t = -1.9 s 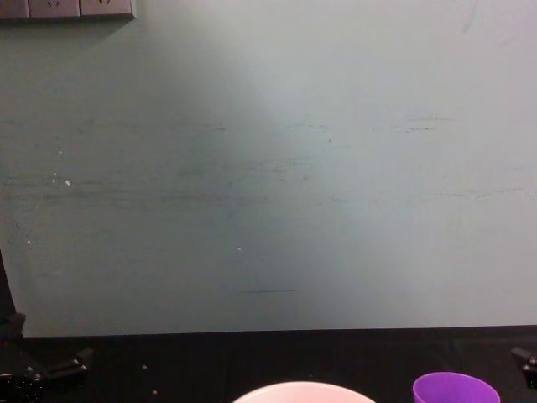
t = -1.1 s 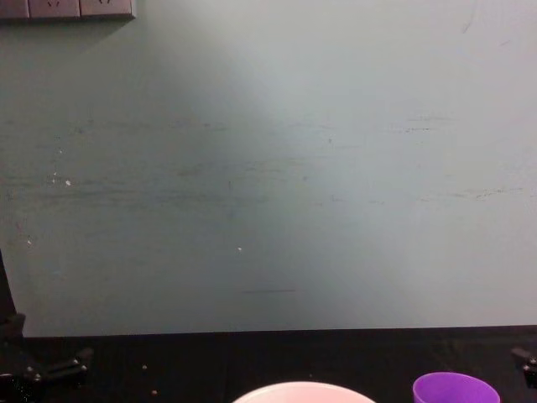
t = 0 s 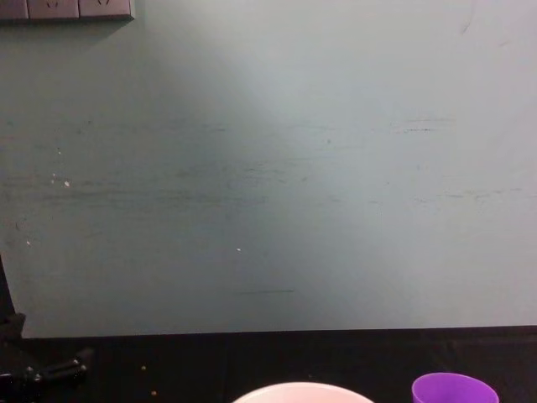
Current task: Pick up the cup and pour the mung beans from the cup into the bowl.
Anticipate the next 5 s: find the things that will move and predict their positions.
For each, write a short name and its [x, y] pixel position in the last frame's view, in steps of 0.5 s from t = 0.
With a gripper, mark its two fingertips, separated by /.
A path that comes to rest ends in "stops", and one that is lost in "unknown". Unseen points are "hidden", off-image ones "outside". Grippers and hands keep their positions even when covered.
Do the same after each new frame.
purple plastic cup: [456, 396] [452, 396] [448, 395] [446, 395] [449, 395] [451, 392] [457, 359] [468, 253] [472, 209] stops
right gripper: outside outside outside [400, 401]/[452, 371] [403, 401]/[450, 371] [406, 399]/[449, 368] [413, 353]/[457, 323] [420, 222]/[467, 204] [424, 178]/[472, 162] stops

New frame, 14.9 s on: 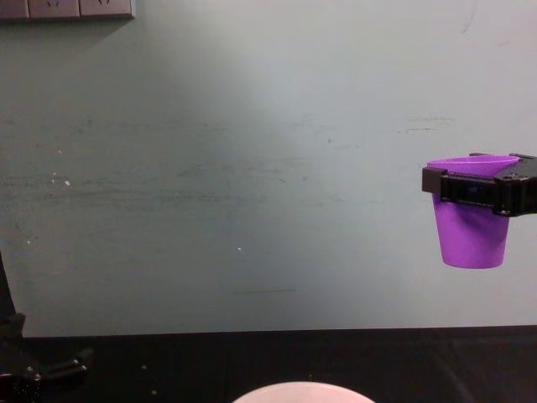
purple plastic cup: [472, 211] [472, 211] [472, 211] [472, 211] [452, 251] [424, 289] [388, 287] [372, 312] [369, 323] [370, 327] [369, 332]
mung beans: hidden hidden hidden hidden hidden hidden hidden [378, 334] [362, 344] [351, 357] [352, 364]
right gripper: [424, 179]/[472, 163] [424, 179]/[472, 163] [424, 179]/[472, 163] [424, 179]/[472, 163] [402, 227]/[448, 201] [375, 281]/[415, 238] [347, 311]/[371, 241] [339, 348]/[342, 269] [346, 368]/[323, 288] [353, 378]/[316, 299] [356, 384]/[314, 308]

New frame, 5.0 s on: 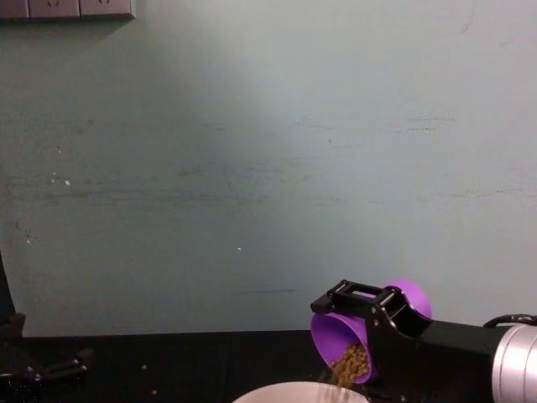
purple plastic cup: [369, 332] [368, 329] [362, 319] [374, 302] [438, 297] [477, 337] [472, 379] [461, 388] [458, 392] [461, 393] [468, 395]
right gripper: [356, 384]/[314, 308] [356, 383]/[311, 308] [355, 377]/[301, 311] [361, 358]/[317, 283] [404, 323]/[417, 255] [433, 335]/[480, 293] [428, 371]/[479, 343] [416, 386]/[465, 357] [410, 398]/[461, 367] [415, 382]/[476, 345] [462, 306]/[514, 279]

